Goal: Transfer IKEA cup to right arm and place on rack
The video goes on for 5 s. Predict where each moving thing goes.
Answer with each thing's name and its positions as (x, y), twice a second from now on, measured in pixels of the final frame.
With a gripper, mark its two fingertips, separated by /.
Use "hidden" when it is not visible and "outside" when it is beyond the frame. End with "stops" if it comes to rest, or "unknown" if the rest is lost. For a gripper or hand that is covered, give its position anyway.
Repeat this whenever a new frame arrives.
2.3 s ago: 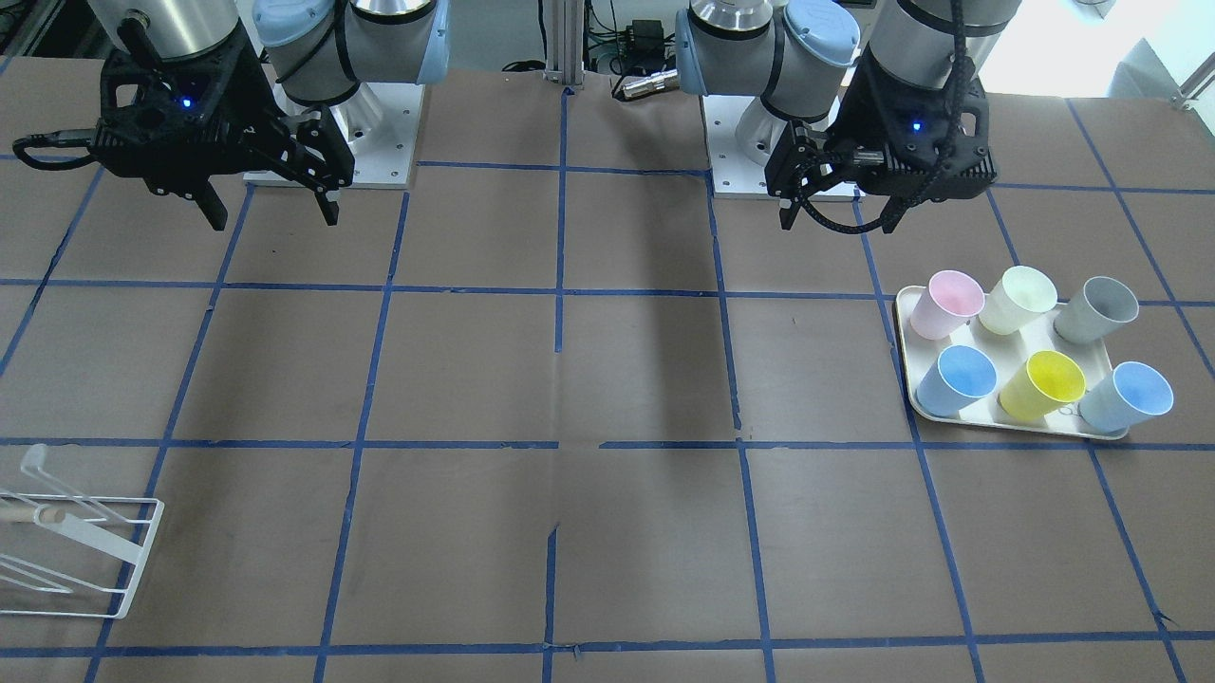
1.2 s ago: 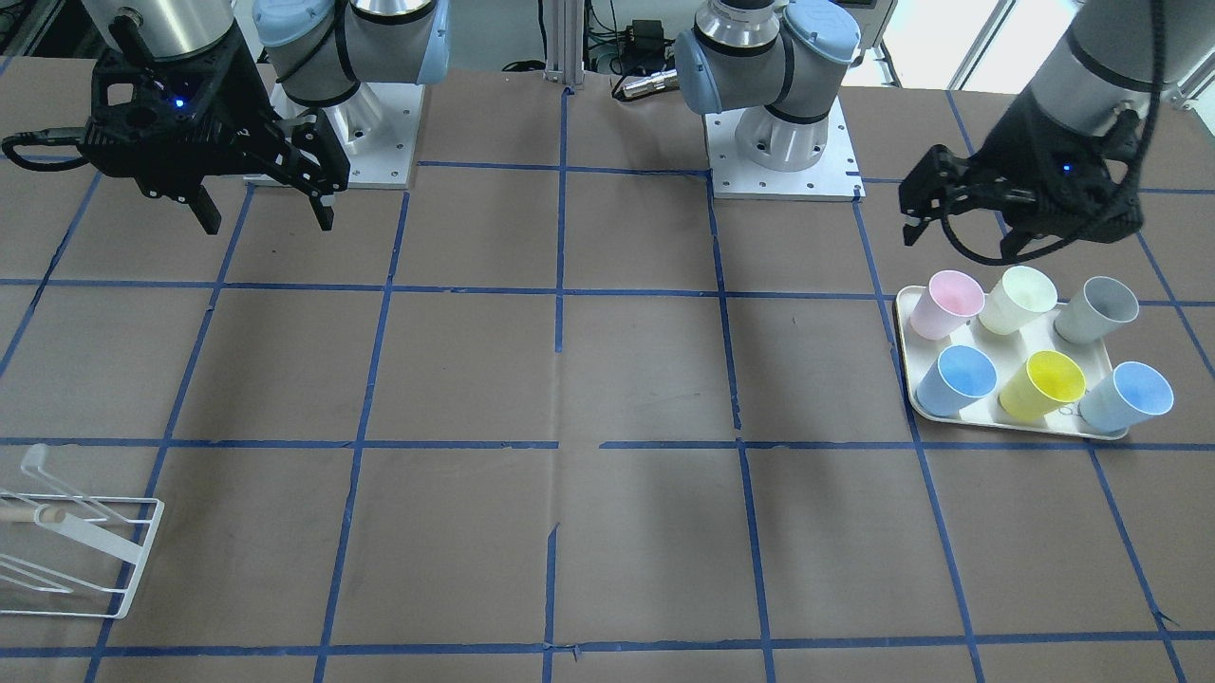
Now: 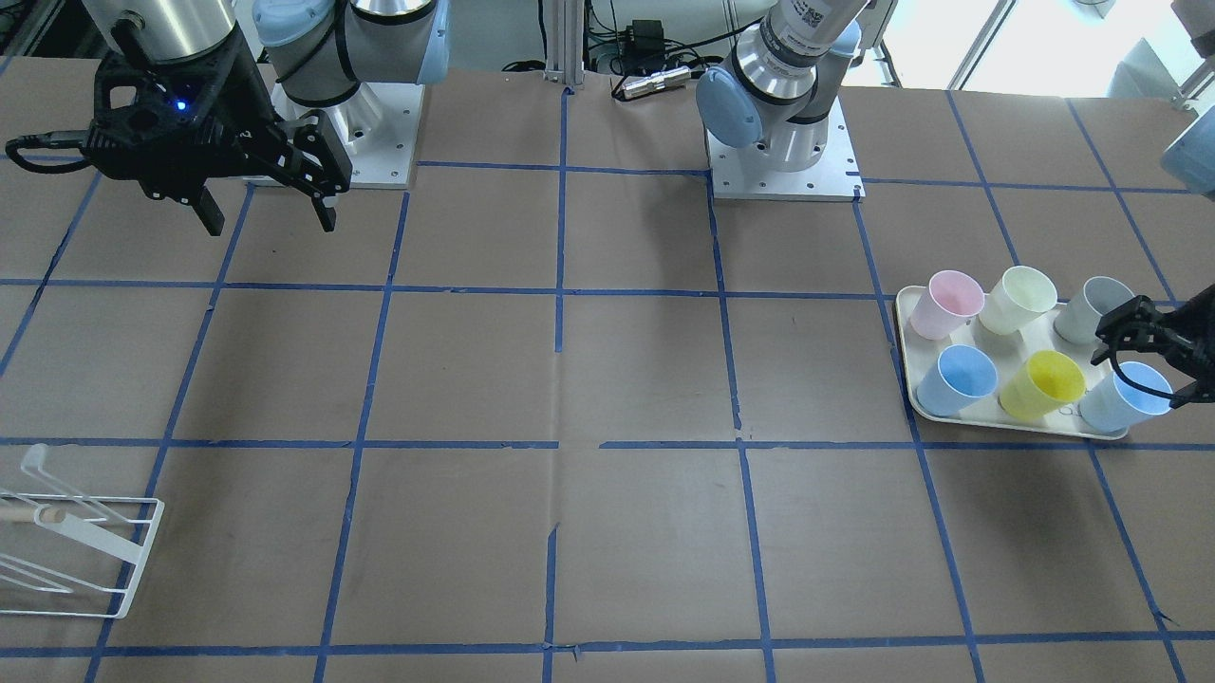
yellow cup: (1042, 385) (1042, 385) (1042, 385) (1041, 385) (1040, 385) (1039, 385) (1061, 376) (1062, 363) (883, 317) (704, 271) (529, 224)
robot's left gripper: (1166, 400)/(1094, 361) (1151, 412)/(1085, 374) (1137, 414)/(1072, 381) (1119, 412)/(1059, 381) (1108, 411)/(1054, 381) (1089, 406)/(1060, 390) (1080, 397)/(1078, 396) (1112, 376)/(1110, 375) (1008, 327)/(1007, 325) (755, 307)/(753, 305) (555, 257)/(554, 255)
robot's right gripper: (326, 223)/(224, 228) (325, 223)/(223, 228) (326, 222)/(224, 227) (326, 223)/(224, 227) (325, 222)/(223, 227) (323, 222)/(221, 226) (321, 224)/(219, 229) (284, 213)/(181, 221) (201, 177)/(101, 196) (158, 151)/(81, 185) (118, 125)/(78, 174)

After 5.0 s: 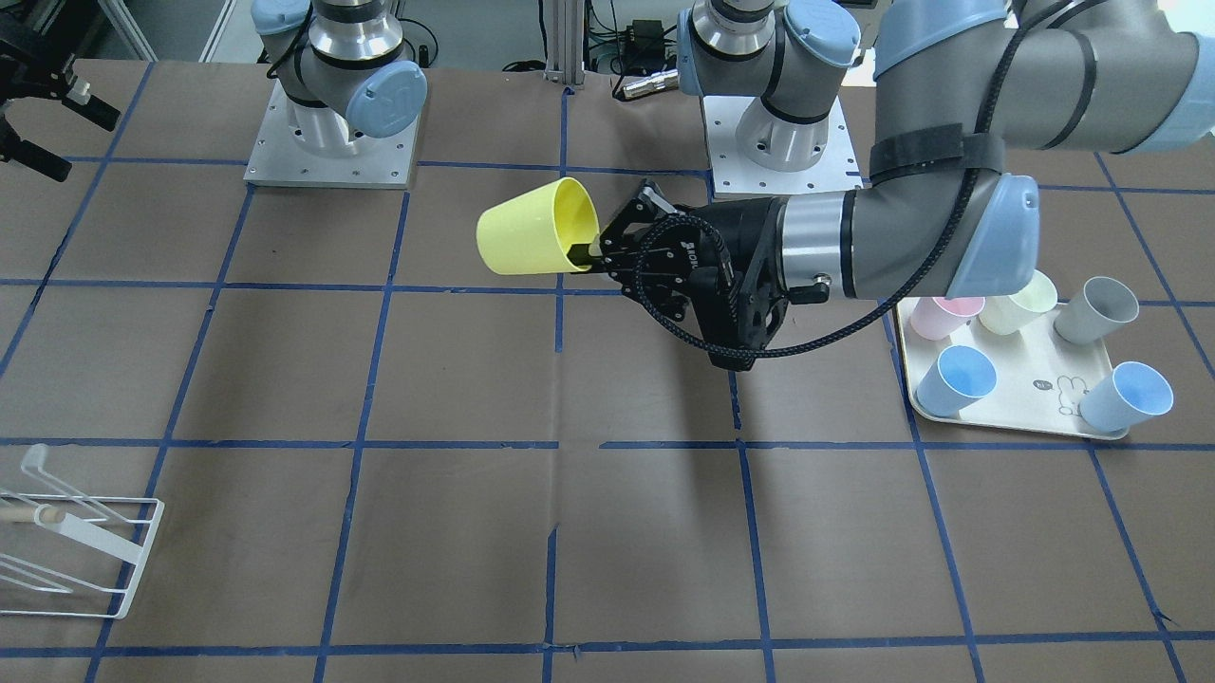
yellow cup: (537, 228) (418, 181) (307, 136) (293, 122) (288, 120) (283, 118) stops
robot's left gripper: (565, 260)/(564, 258) (419, 220)/(418, 217) (340, 172)/(340, 170) (323, 158)/(323, 155) (315, 149)/(314, 146) (310, 153)/(310, 151) stops
robot's right gripper: (117, 126)/(74, 174) (149, 109)/(142, 164) (155, 93)/(166, 152) (154, 73)/(179, 140) (161, 61)/(194, 128) (204, 48)/(232, 117) (231, 55)/(258, 126) (229, 70)/(256, 139) (228, 77)/(255, 142) (241, 91)/(260, 137) (241, 90)/(260, 137)

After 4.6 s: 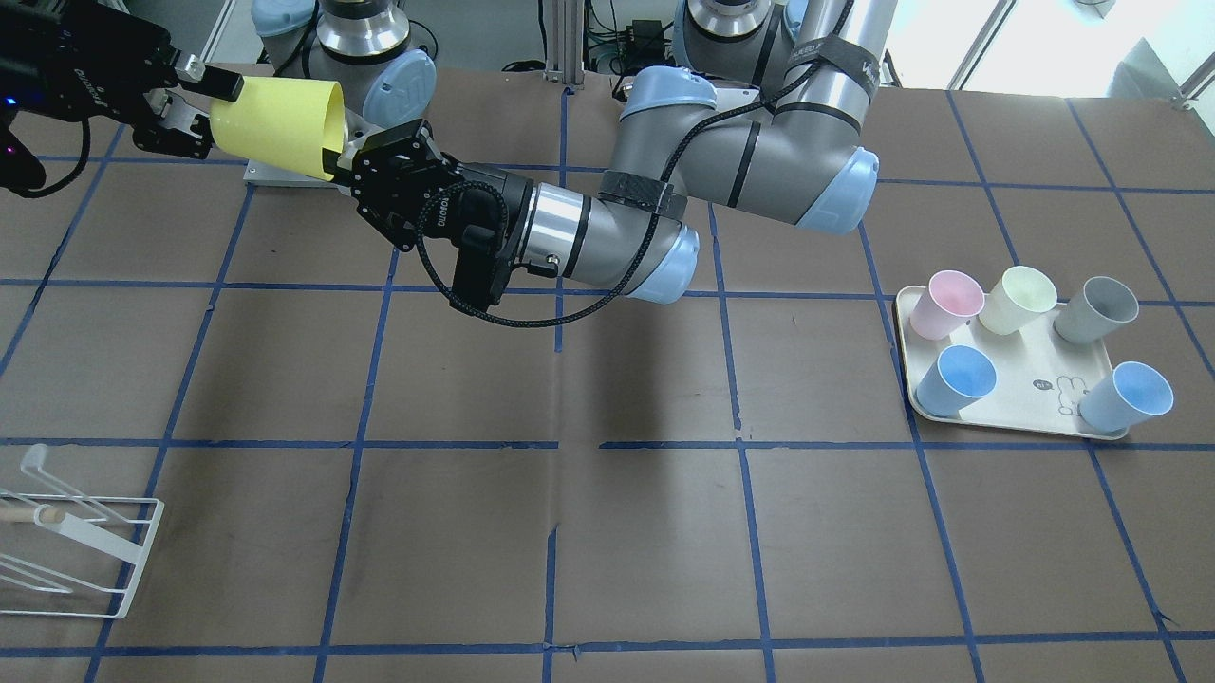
yellow cup: (279, 125) (279, 125) (266, 140) (252, 156) (230, 191) (199, 253) (153, 313) (92, 373) (30, 433) (41, 450) (52, 468)
robot's left gripper: (305, 159)/(305, 156) (304, 159)/(304, 155) (310, 180)/(308, 131) (353, 206)/(351, 144) (486, 284)/(471, 221) (620, 319)/(588, 269) (747, 319)/(690, 288) (859, 256)/(779, 243) (828, 234)/(743, 232) (853, 236)/(765, 230) (914, 241)/(826, 234)
robot's right gripper: (241, 91)/(260, 137) (241, 90)/(260, 137) (238, 90)/(257, 137) (220, 110)/(237, 154) (203, 143)/(212, 181) (184, 207)/(174, 232) (162, 307)/(131, 316) (107, 359)/(54, 360) (23, 408)/outside (22, 434)/outside (41, 455)/outside

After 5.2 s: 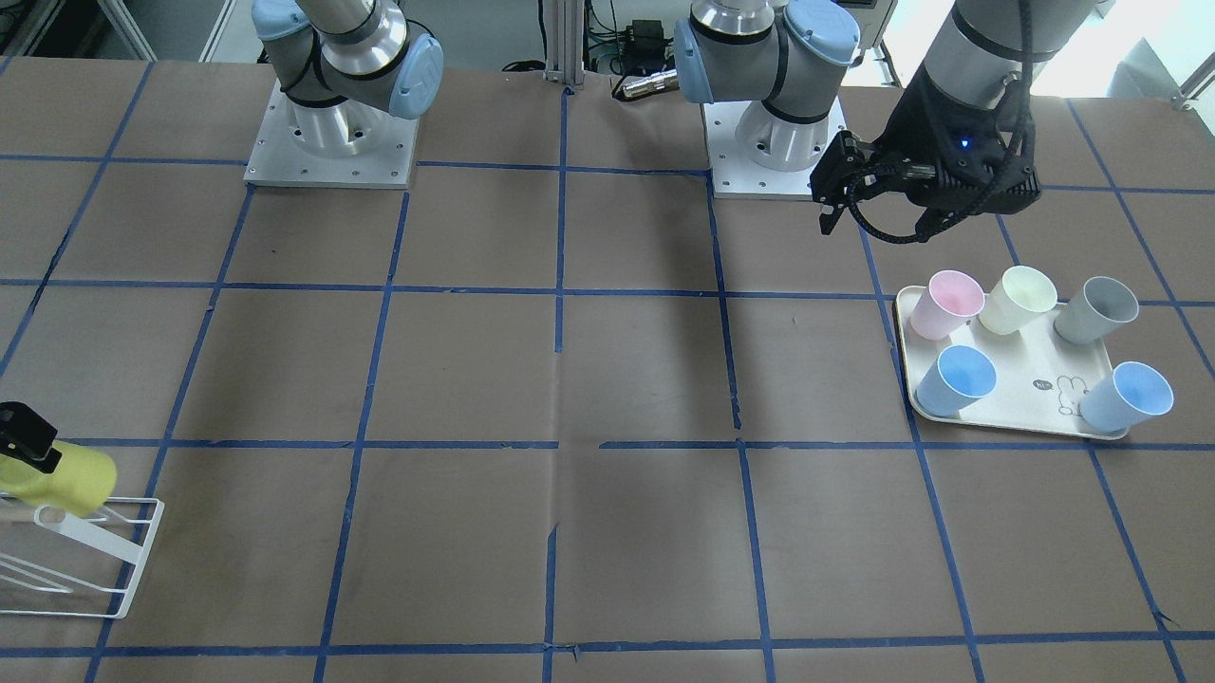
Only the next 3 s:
robot's left gripper: (914, 239)/(827, 232) (915, 237)/(828, 230) (921, 240)/(834, 234) (926, 242)/(838, 236) (926, 245)/(838, 240) (922, 245)/(835, 239) (868, 242)/(780, 228)
robot's right gripper: (50, 463)/outside (53, 453)/outside (143, 357)/(41, 361) (262, 237)/(158, 244) (315, 183)/(216, 188) (312, 209)/(212, 210) (301, 222)/(197, 222)

